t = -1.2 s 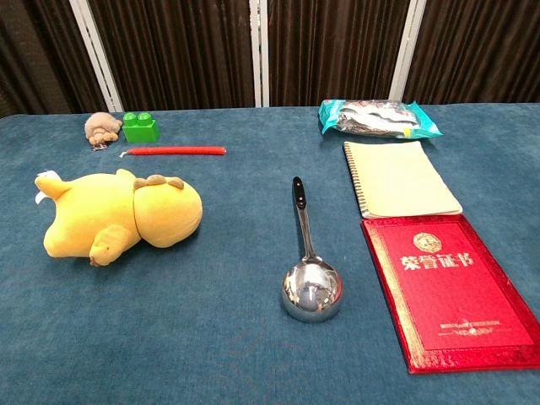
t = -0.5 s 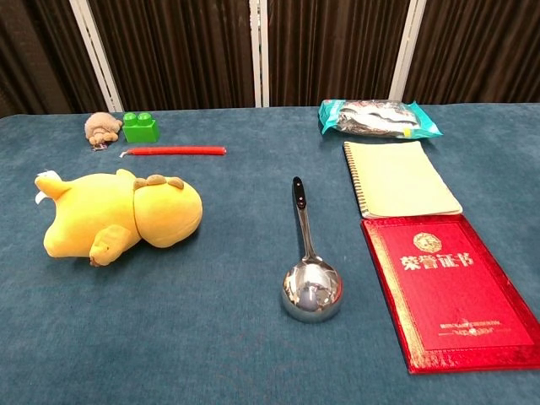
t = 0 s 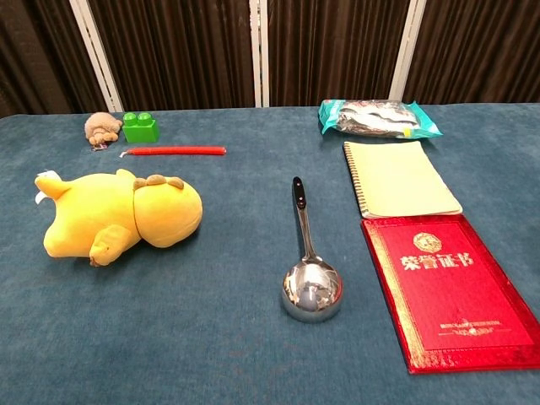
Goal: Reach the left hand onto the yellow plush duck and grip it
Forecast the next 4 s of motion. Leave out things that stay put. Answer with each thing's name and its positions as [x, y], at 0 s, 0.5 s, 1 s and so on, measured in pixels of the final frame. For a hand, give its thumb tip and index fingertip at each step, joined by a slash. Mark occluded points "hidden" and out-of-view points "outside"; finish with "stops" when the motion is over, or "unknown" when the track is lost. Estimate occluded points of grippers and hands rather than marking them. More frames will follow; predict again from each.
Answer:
yellow plush duck: [120, 214] [120, 214] [121, 213] [135, 211] [128, 215] [127, 230] [125, 221] [136, 227] [134, 226]
left robot hand: outside [10, 184]/[69, 143] [73, 208]/[121, 172] [112, 219]/[158, 177] [128, 202]/[176, 164] [119, 222]/[166, 179] [63, 208]/[114, 169] [98, 222]/[147, 181] [131, 207]/[177, 169]

